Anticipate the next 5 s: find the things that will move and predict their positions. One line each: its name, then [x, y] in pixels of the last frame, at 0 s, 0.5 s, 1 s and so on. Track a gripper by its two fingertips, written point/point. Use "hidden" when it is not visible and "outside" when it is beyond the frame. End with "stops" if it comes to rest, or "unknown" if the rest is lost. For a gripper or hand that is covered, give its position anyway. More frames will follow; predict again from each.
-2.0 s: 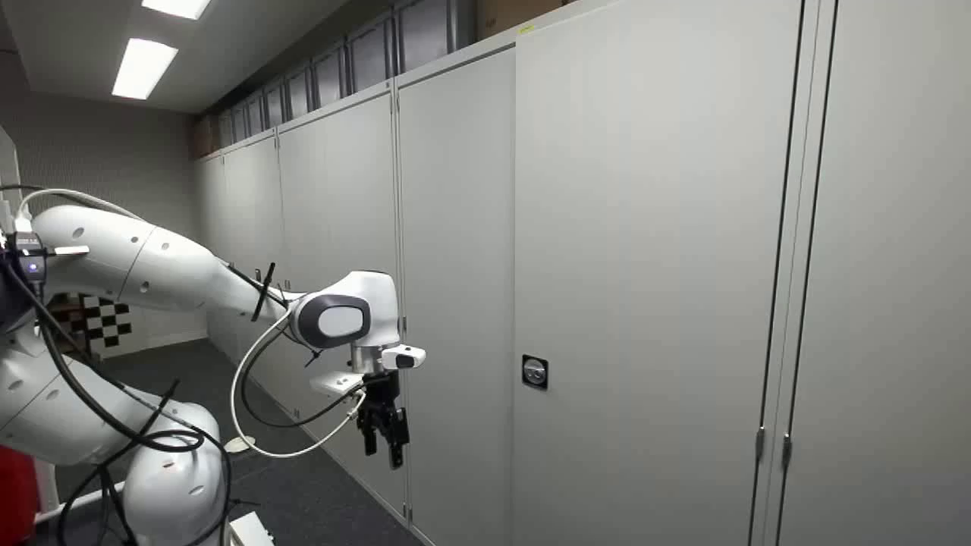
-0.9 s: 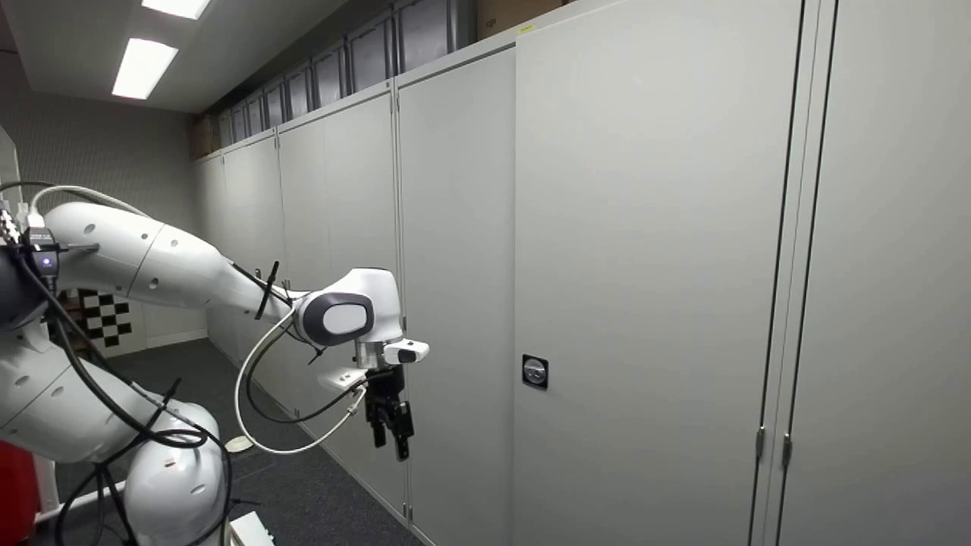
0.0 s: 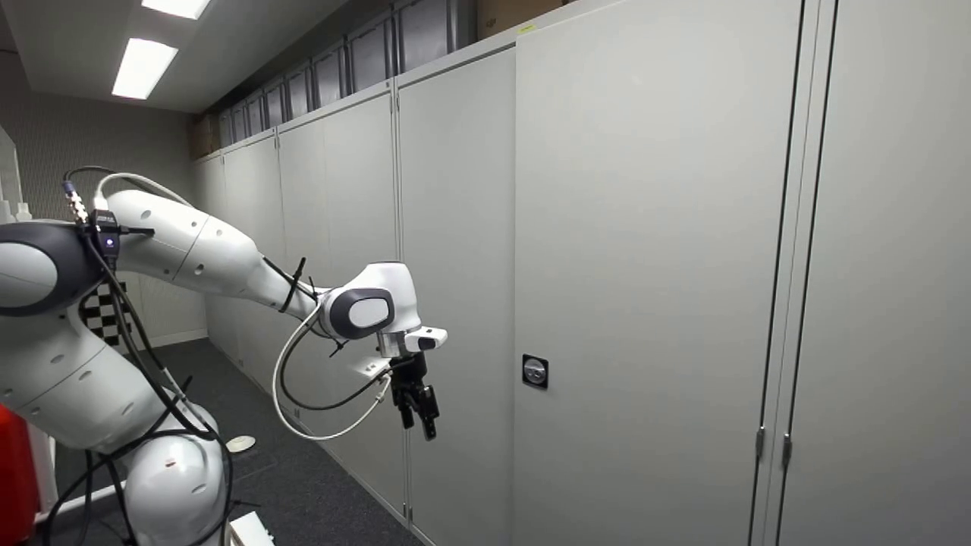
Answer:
gripper: [432, 438]/[410, 427] [445, 421]/[424, 412] [454, 398]/[434, 391] [458, 378]/[439, 372] [460, 359]/[442, 355] [467, 341]/[450, 340] [474, 323]/[457, 323] [483, 310]/[468, 311] [492, 299]/[478, 301] [495, 289]/[482, 291] [502, 284]/[490, 286]

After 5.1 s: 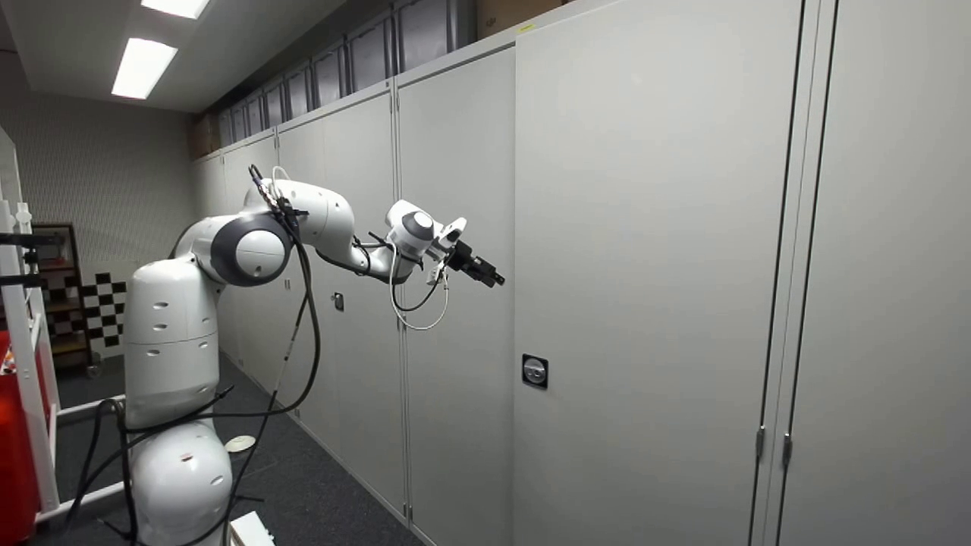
gripper: [504, 283]/[493, 285] [511, 277]/[501, 279] [514, 272]/[505, 273] [515, 269]/[507, 270] [518, 268]/[510, 269] [523, 270]/[516, 271] [525, 271]/[518, 272] [523, 272]/[518, 274] [516, 275]/[513, 277] stops

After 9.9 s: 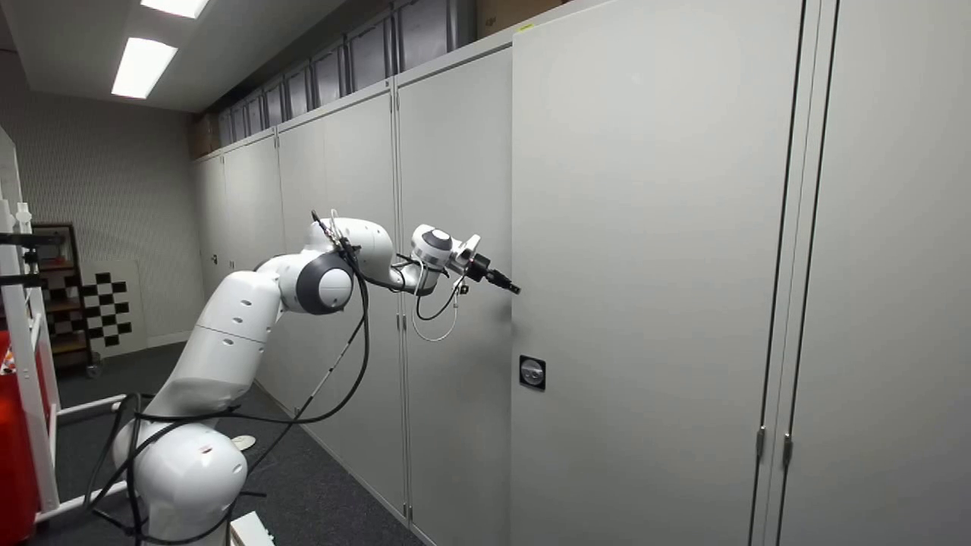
gripper: [520, 291]/[518, 289] [515, 287]/[515, 286] [512, 287]/[512, 286] [508, 287]/[508, 286] [503, 288]/[504, 287] [498, 290]/[500, 289] [492, 292]/[495, 291] [487, 293]/[491, 292] [481, 296]/[487, 295] [477, 298]/[484, 297] [474, 300]/[482, 298]

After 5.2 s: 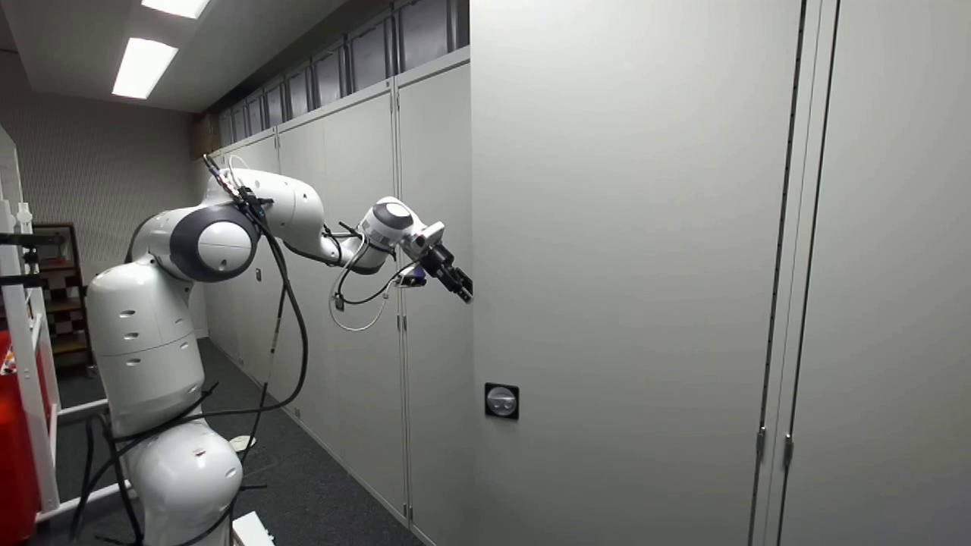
gripper: [473, 301]/[481, 299] [470, 303]/[480, 300] [466, 306]/[477, 302] [460, 309]/[474, 304] [456, 313]/[471, 307] [453, 317]/[470, 309] [450, 322]/[467, 312] [448, 325]/[465, 315] [446, 331]/[463, 320] [443, 339]/[462, 328] [443, 345]/[463, 335]

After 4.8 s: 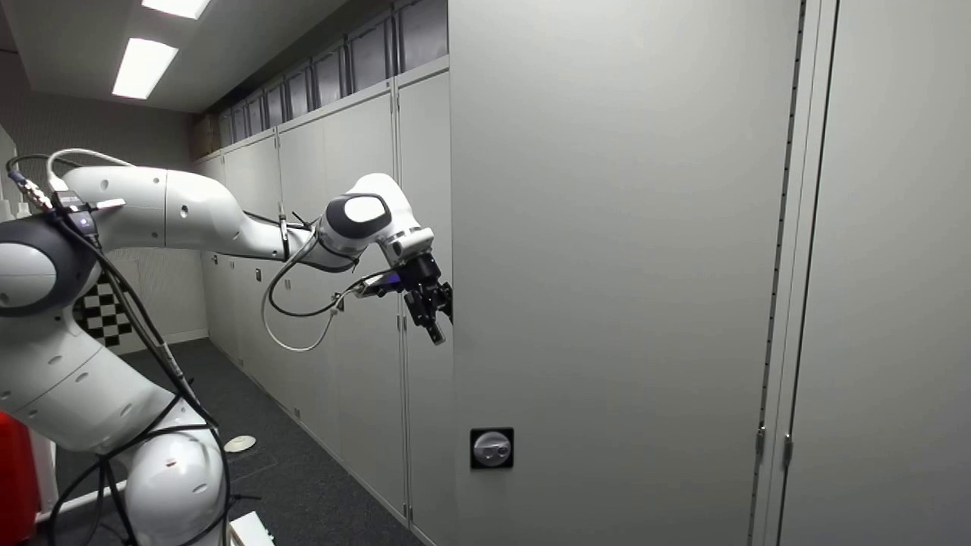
gripper: [444, 343]/[463, 332] [442, 352]/[463, 340] [443, 366]/[466, 354] [444, 373]/[469, 360] [444, 377]/[471, 364] [444, 384]/[473, 370] [444, 391]/[475, 376] [444, 398]/[476, 382] [444, 405]/[477, 388] [443, 413]/[479, 394] [445, 420]/[483, 400]

